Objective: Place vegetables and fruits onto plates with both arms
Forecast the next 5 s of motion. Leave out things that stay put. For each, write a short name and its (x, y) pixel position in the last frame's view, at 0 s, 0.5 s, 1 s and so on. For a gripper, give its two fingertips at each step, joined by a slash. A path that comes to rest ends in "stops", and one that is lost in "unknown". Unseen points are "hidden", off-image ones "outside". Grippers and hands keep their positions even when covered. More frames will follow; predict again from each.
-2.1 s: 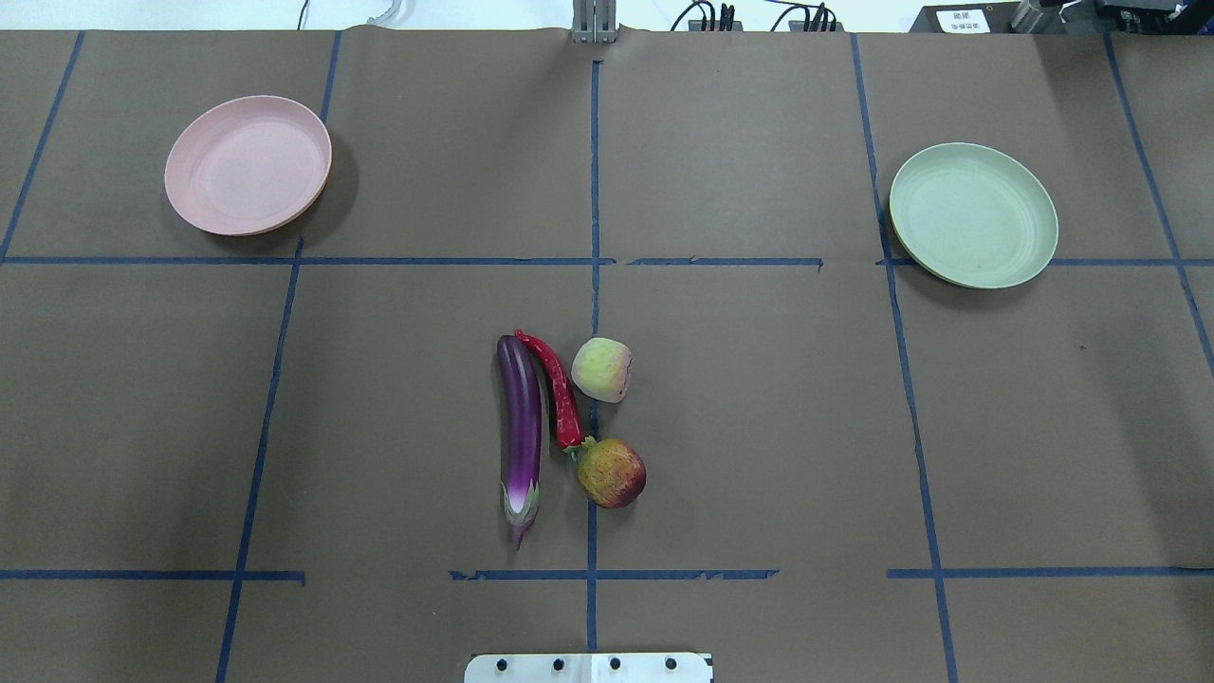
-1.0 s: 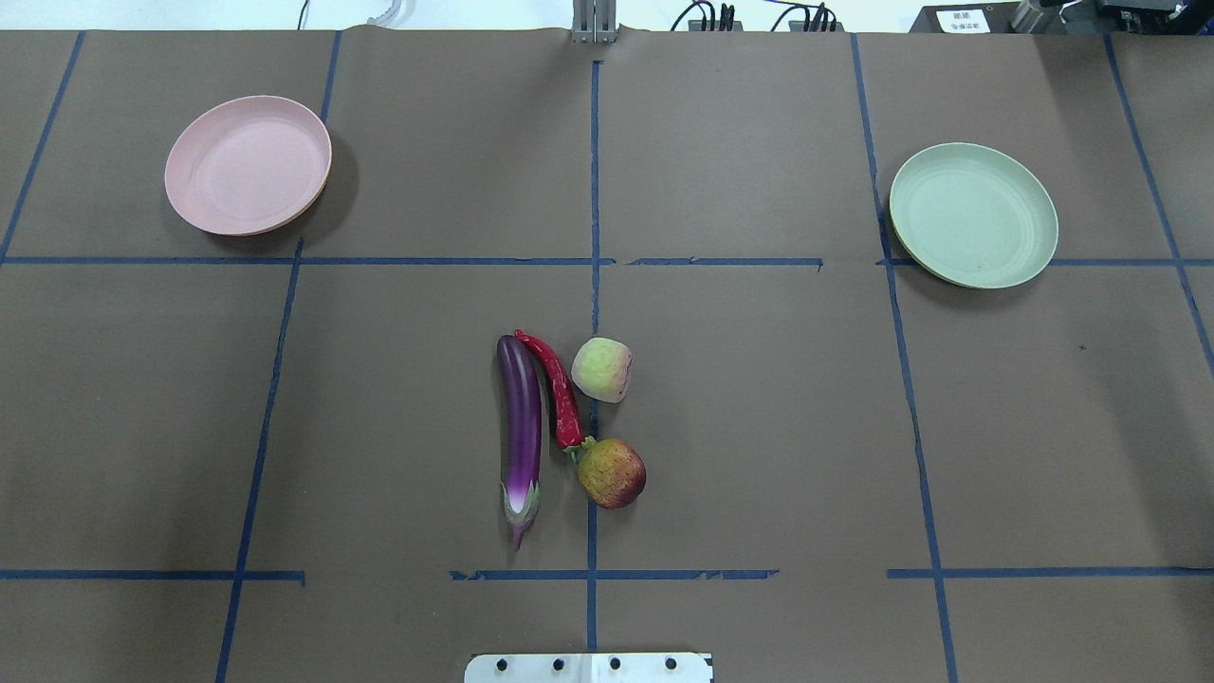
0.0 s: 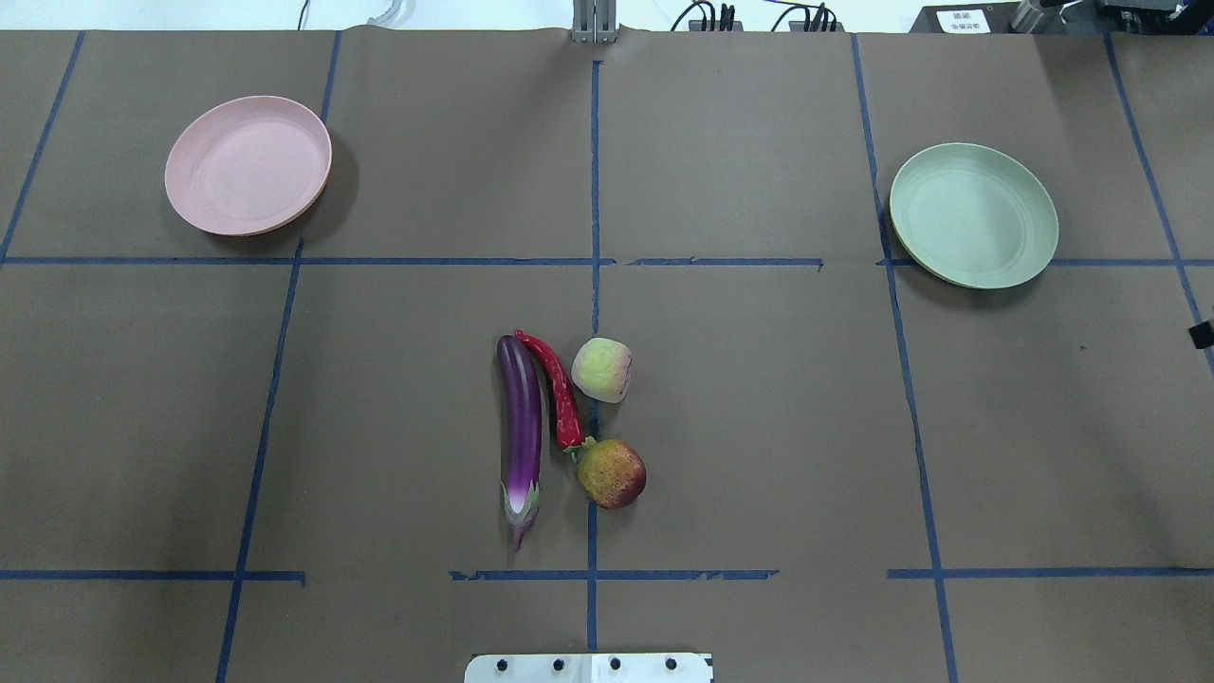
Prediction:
red-green pomegranate: (611, 472) (611, 472) (611, 472) (611, 472) (611, 472) (606, 472) (639, 451) (782, 378) (925, 304) (1007, 255) (1006, 240)
robot's left gripper: outside outside outside outside outside outside outside outside/(41, 323) (274, 346)/(333, 351) (448, 440)/(515, 445) (484, 495)/(551, 508)
robot's right gripper: (1198, 340)/outside (922, 344)/(993, 360) (673, 411)/(751, 432) (597, 438)/(676, 451) (584, 462)/(660, 467) (565, 461)/(635, 465) (586, 452)/(649, 456) (740, 416)/(807, 417) (899, 311)/(965, 301) (975, 242)/(1036, 227) (965, 228)/(1034, 211)

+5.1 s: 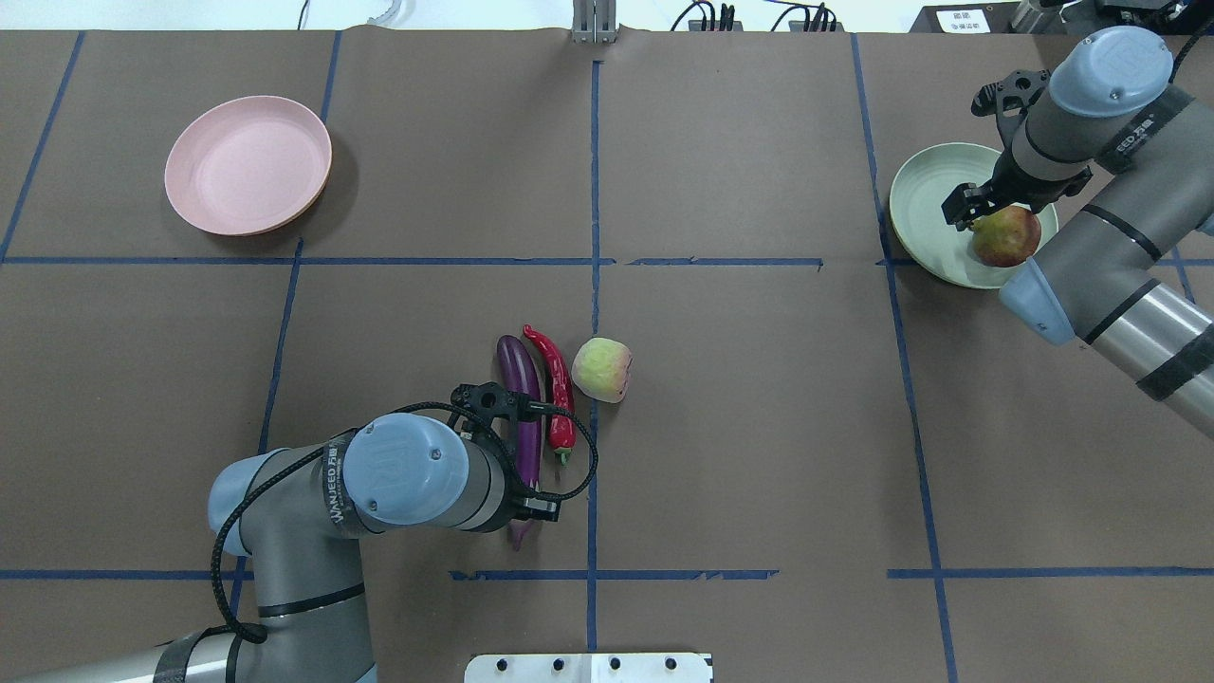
purple eggplant: (520, 434) (513, 383) (432, 288) (347, 198) (310, 178) (272, 158) (247, 145) (255, 148) stops
pale green peach: (601, 368) (601, 368) (601, 368) (601, 368) (601, 369) (600, 370) (626, 353) (720, 294) (853, 237) (944, 195) (964, 186)
robot's left gripper: (492, 498)/(551, 510) (511, 459)/(535, 463) (407, 304)/(431, 303) (282, 233)/(305, 235) (255, 224)/(278, 227) (248, 221)/(271, 224) (238, 208)/(260, 213) (225, 188)/(283, 198) (315, 246)/(379, 242) (432, 322)/(496, 312) (505, 375)/(574, 368)
robot's right gripper: (960, 226)/(1029, 210) (922, 244)/(991, 232) (768, 335)/(840, 344) (648, 379)/(717, 408) (593, 373)/(658, 407) (569, 360)/(632, 393) (566, 352)/(621, 381) (635, 301)/(685, 327) (833, 230)/(888, 239) (929, 197)/(983, 200) (944, 173)/(1014, 174)

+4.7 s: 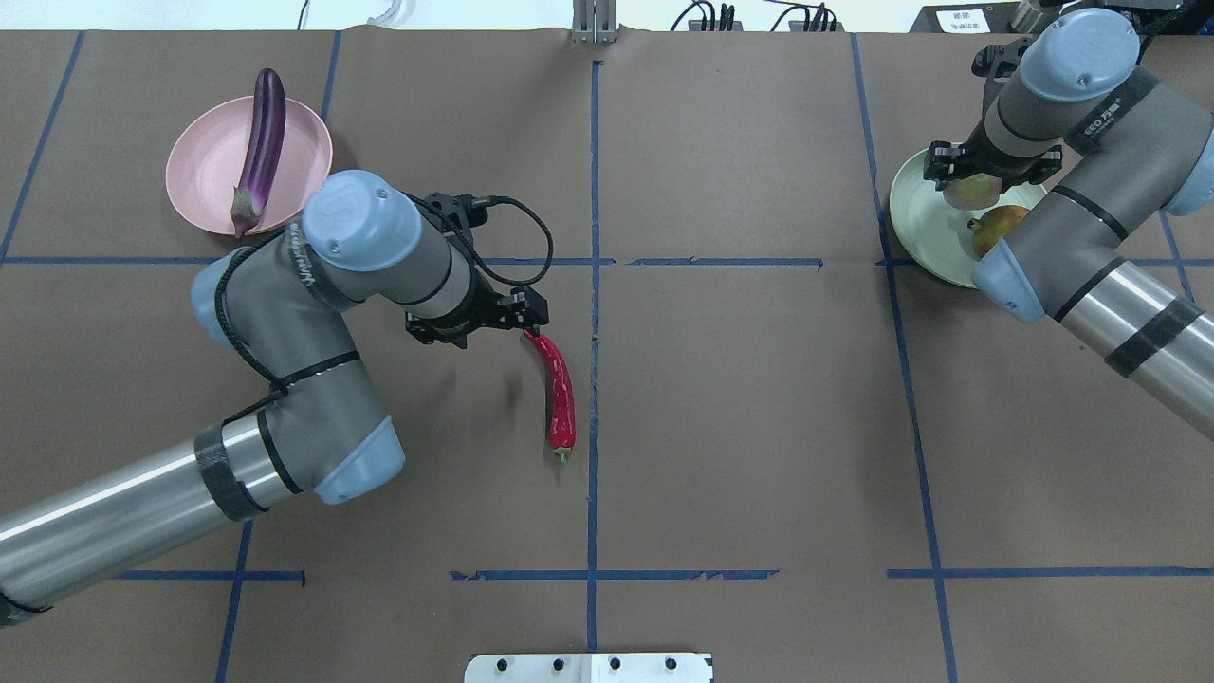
red chili pepper: (556, 391) (556, 391) (561, 388) (452, 265) (313, 154) (209, 104) (235, 142) stops
robot's left gripper: (468, 342)/(535, 331) (519, 401)/(588, 397) (553, 429)/(589, 428) (489, 310)/(510, 307) (265, 167)/(286, 170) (185, 132)/(207, 139) (128, 153)/(191, 176) outside/(50, 211) outside outside outside
robot's right gripper: (939, 187)/(996, 188) (946, 165)/(1017, 165) (949, 157)/(1021, 158) (978, 162)/(1053, 170) (1045, 208)/(1121, 222) (1062, 226)/(1140, 241) (1086, 244)/(1165, 260) outside outside outside outside

